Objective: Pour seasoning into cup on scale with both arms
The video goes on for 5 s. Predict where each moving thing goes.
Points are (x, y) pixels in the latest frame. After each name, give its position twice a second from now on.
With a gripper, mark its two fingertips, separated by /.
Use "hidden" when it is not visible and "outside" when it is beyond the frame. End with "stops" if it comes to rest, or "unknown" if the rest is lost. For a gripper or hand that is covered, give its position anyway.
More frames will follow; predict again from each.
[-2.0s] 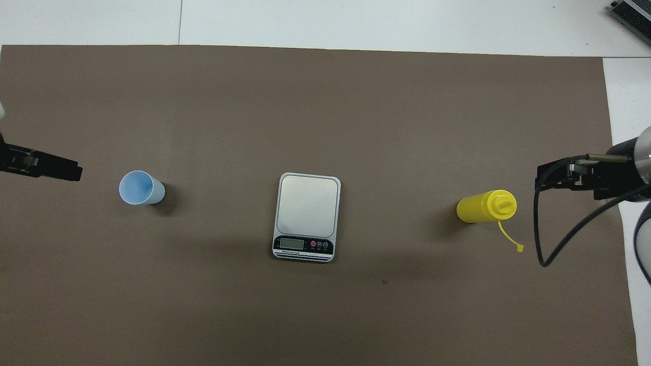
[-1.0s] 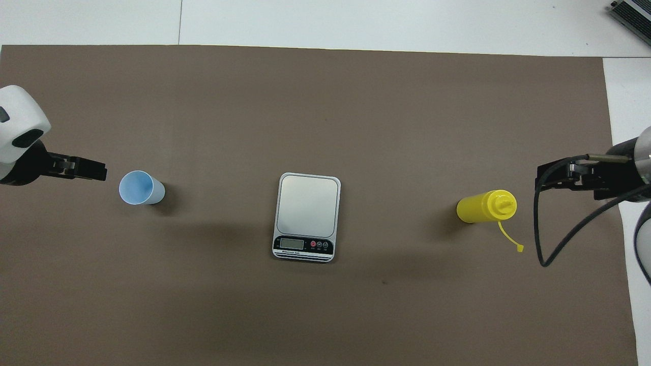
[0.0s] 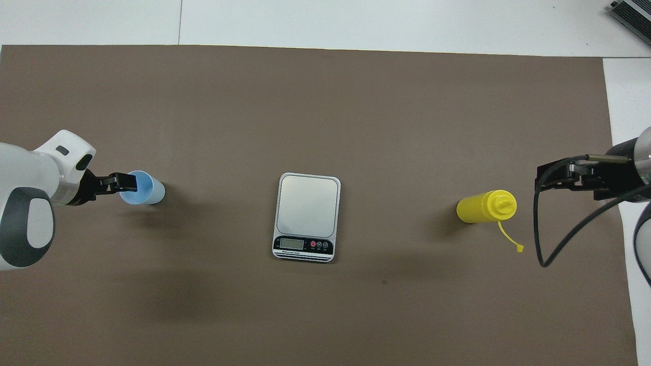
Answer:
light blue cup: (141, 188) (141, 188) (143, 188) (135, 164) (182, 155) (278, 177) (303, 190) (308, 192) (304, 189) stops
robot's left gripper: (131, 185)/(92, 194) (143, 185)/(107, 196) (135, 190)/(128, 192) (112, 164)/(111, 164) (164, 158)/(162, 159) (261, 180)/(260, 181) (285, 190)/(284, 190) (291, 192)/(290, 192) (290, 187)/(284, 188) (266, 161)/(227, 170) (163, 152)/(111, 155)
robot's right gripper: (595, 192)/(539, 185) (595, 192)/(539, 185) (595, 192)/(539, 185) (595, 192)/(539, 185) (595, 192)/(539, 185) (595, 192)/(539, 185) (595, 192)/(539, 185) (595, 192)/(539, 185) (598, 193)/(543, 184) (604, 193)/(549, 184) (590, 177)/(546, 147)

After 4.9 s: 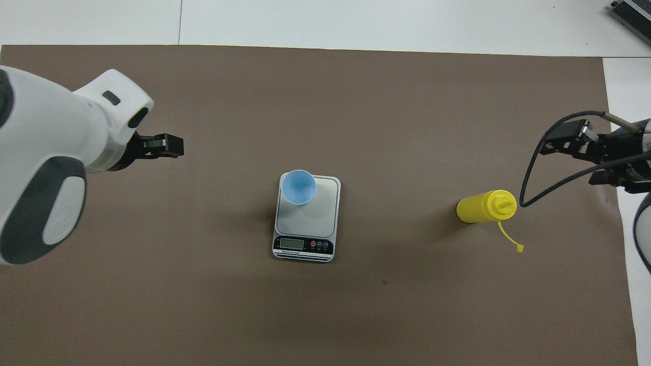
yellow squeeze bottle: (486, 206) (486, 206) (486, 206) (485, 207) (468, 205) (419, 182) (384, 158) (377, 143) (373, 139) (368, 135) (369, 123)
robot's left gripper: (176, 150)/(125, 155) (90, 161)/(33, 153) (48, 170)/outside (49, 176)/outside (54, 175)/outside (54, 168)/outside (58, 169)/(1, 163) (56, 169)/outside stops
robot's right gripper: (592, 176)/(545, 150) (580, 186)/(554, 146) (530, 215)/(515, 178) (494, 230)/(484, 194) (467, 220)/(462, 195) (421, 195)/(420, 172) (399, 169)/(399, 144) (381, 155)/(376, 130) (371, 154)/(361, 131) (376, 148)/(362, 126) (375, 134)/(358, 113)

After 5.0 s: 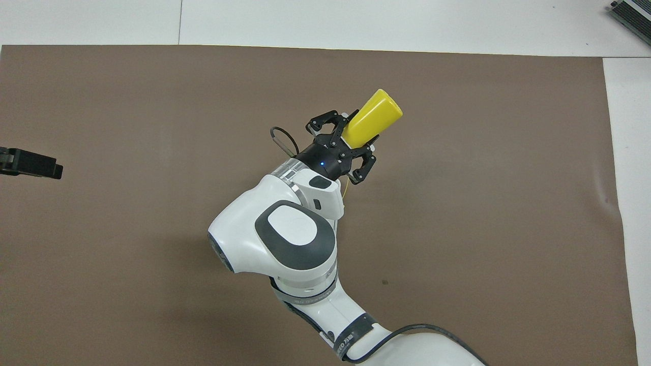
yellow squeeze bottle: (369, 123) (360, 141) (359, 144) (360, 138) (370, 147) (378, 157) (395, 167) (444, 179) (463, 194) (470, 198) (470, 198)
robot's left gripper: (54, 171)/outside (73, 172)/(18, 164) (62, 171)/(6, 165) (63, 171)/(7, 165) stops
robot's right gripper: (375, 134)/(357, 113) (366, 151)/(349, 131) (366, 153)/(348, 134) (365, 148)/(348, 129) (375, 151)/(366, 126) (386, 169)/(383, 143) (407, 183)/(405, 160) (446, 197)/(442, 174) (460, 209)/(455, 184) (484, 210)/(475, 172) (541, 197)/(514, 167)

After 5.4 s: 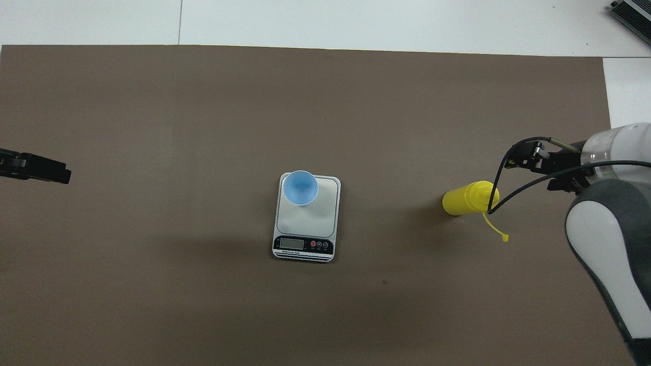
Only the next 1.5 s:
robot's right gripper: (548, 183)/(509, 163) (557, 169)/(507, 155) (569, 180)/(517, 168) (569, 180)/(516, 170)

